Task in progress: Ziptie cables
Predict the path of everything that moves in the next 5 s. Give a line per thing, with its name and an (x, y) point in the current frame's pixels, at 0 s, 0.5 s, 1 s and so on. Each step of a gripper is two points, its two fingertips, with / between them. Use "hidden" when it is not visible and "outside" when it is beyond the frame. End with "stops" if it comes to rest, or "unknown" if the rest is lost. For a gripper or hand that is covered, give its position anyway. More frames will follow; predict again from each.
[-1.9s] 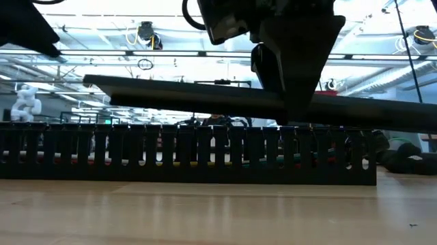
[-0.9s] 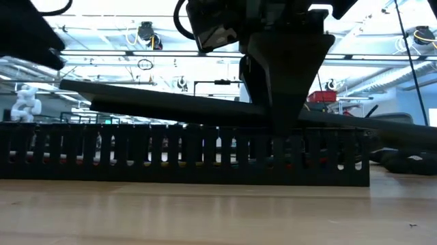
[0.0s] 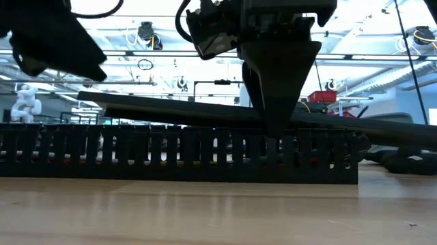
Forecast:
long black duct cover: (269, 118) (266, 120) (262, 122) (259, 125) (259, 124) (259, 124) stops
robot's left gripper: (107, 76)/(107, 60) (118, 121)/(120, 116) (115, 121)/(115, 121) (114, 122)/(114, 122) (117, 116)/(117, 116) (134, 87)/(134, 87) (134, 81)/(134, 81) (133, 82)/(133, 82) (132, 83)/(132, 83) (131, 85)/(131, 85) (129, 87)/(129, 87)
robot's right gripper: (274, 141)/(270, 139) (275, 141)/(271, 139) (274, 141)/(269, 139) (260, 149)/(257, 148) (261, 165)/(259, 162) (261, 164)/(258, 161) (272, 163)/(262, 162) (255, 133)/(248, 141) (261, 118)/(252, 129) (254, 118)/(248, 128) (254, 128)/(249, 136)

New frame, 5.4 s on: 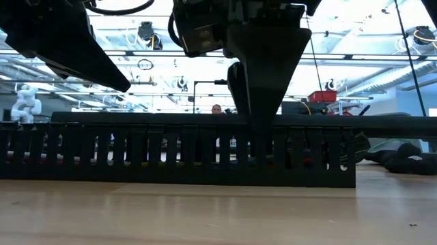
long black duct cover: (255, 123) (253, 122) (251, 123) (249, 124) (247, 125) (246, 126) (246, 127) (247, 129) (251, 129) (256, 129) (257, 129)
robot's left gripper: (129, 87)/(129, 87) (128, 92)/(128, 92) (124, 108)/(124, 107) (112, 156)/(111, 155) (107, 159)/(107, 159) (107, 160)/(107, 160) (108, 160)/(108, 160) (111, 159)/(111, 159) (127, 142)/(127, 142) (130, 57)/(126, 51) outside
robot's right gripper: (260, 134)/(254, 140) (261, 133)/(254, 140) (261, 134)/(254, 140) (265, 135)/(257, 141) (243, 110)/(238, 122) (291, 29)/(278, 54) (304, 90)/(304, 90) (316, 129)/(316, 129) (286, 62)/(287, 64) (344, 53)/(330, 58) (410, 71)/(398, 79)

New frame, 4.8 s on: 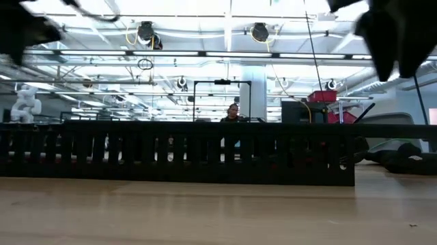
long black duct cover: (256, 129) (258, 129) (260, 129) (262, 129) (262, 129) (258, 129) (250, 130) stops
robot's left gripper: (26, 65)/(5, 53) outside outside outside outside outside outside outside outside outside outside
robot's right gripper: (401, 79)/(383, 82) (401, 65)/(392, 75) (420, 23)/(411, 38) outside outside outside outside outside outside outside outside

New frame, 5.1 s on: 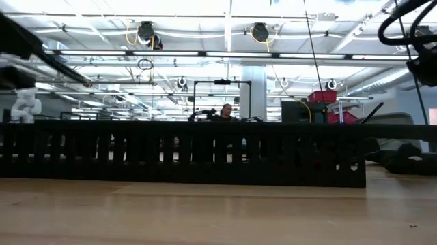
long black duct cover: (248, 129) (248, 129) (248, 129) (252, 130) (255, 130) (255, 130) (254, 131) (253, 131) (253, 131) (249, 131) (238, 131)
black slotted cable duct: (180, 154) (180, 154) (180, 154) (185, 154) (190, 154) (189, 154) (187, 153) (185, 153) (184, 152) (183, 153) (175, 152)
bundle of multicolored cables: (194, 158) (194, 158) (194, 158) (199, 158) (203, 157) (203, 157) (201, 157) (199, 156) (198, 156) (197, 157) (188, 156)
robot's left gripper: outside (5, 43)/outside (65, 104)/(26, 88) (58, 134)/(11, 131) (72, 142)/(37, 142) (75, 151)/(41, 152) (79, 155)/(47, 156) (82, 153)/(56, 154) (82, 153)/(56, 154) (80, 153)/(53, 155) (78, 154)/(51, 156)
robot's right gripper: outside outside outside outside outside outside outside outside outside outside (424, 158)/(424, 158)

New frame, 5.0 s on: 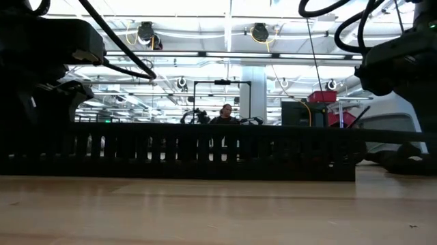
long black duct cover: (238, 131) (226, 131) (220, 132) (216, 121) (219, 126) (220, 129) (217, 129) (217, 129) (219, 129) (222, 129) (223, 129)
black slotted cable duct: (175, 152) (165, 152) (161, 152) (164, 145) (167, 150) (169, 153) (167, 152) (167, 152) (169, 152) (173, 152) (175, 152)
bundle of multicolored cables: (188, 156) (179, 155) (175, 155) (178, 148) (181, 153) (182, 156) (181, 156) (181, 156) (183, 156) (187, 156) (188, 156)
robot's left gripper: (78, 154)/(51, 156) (73, 156)/(45, 160) (71, 158)/(39, 162) (64, 160)/(28, 164) (71, 157)/(37, 160) (75, 133)/(23, 126) outside outside outside outside outside
robot's right gripper: (424, 158)/(424, 158) (393, 161)/(393, 161) (384, 156)/(384, 156) (394, 128)/(394, 128) outside outside outside outside outside outside outside

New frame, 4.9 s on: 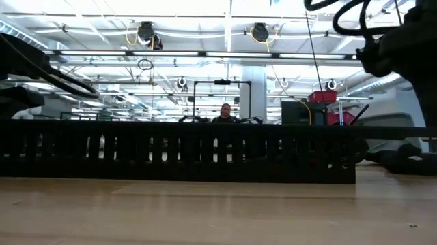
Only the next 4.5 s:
long black duct cover: (223, 129) (223, 129) (199, 129) (179, 125) (176, 126) (192, 128) (210, 127) (193, 128) (194, 128) (201, 128)
black slotted cable duct: (175, 152) (175, 152) (174, 153) (173, 149) (174, 149) (189, 153) (209, 155) (193, 154) (195, 154) (203, 154)
bundle of multicolored cables: (188, 156) (188, 156) (188, 157) (187, 152) (187, 152) (202, 157) (220, 160) (206, 159) (207, 159) (214, 159)
robot's left gripper: outside outside outside outside outside outside (26, 145)/outside (46, 96)/outside outside (10, 129)/(10, 129)
robot's right gripper: outside outside (408, 170)/(408, 170) (349, 147)/(349, 147) (334, 147)/(334, 147) (375, 161)/(375, 161) (374, 160)/(374, 160) (383, 164)/(383, 164) (398, 165)/(398, 165) (406, 166)/(406, 166)

